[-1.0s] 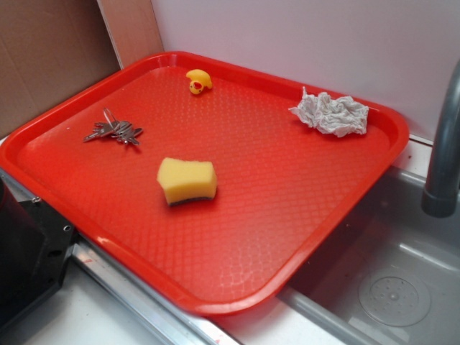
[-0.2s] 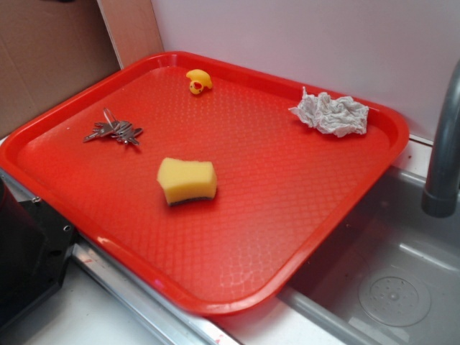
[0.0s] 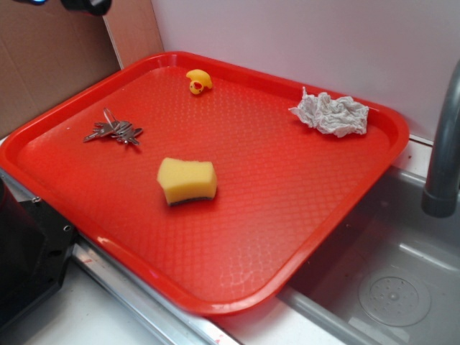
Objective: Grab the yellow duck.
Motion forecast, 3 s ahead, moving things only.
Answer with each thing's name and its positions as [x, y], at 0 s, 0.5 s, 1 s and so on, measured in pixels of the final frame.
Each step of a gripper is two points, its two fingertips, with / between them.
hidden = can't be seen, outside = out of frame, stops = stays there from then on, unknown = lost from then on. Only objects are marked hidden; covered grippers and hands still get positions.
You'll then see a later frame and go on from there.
yellow rubber duck: [199, 81] [199, 81] [199, 81] [198, 81] [197, 80] [194, 79] [190, 77]
robot's right gripper: [46, 1]/[95, 9] [105, 34]/[154, 42] [146, 59]/[189, 64] [165, 69]/[206, 74] [175, 79]/[209, 84] [187, 80]/[209, 83] [176, 75]/[201, 81]

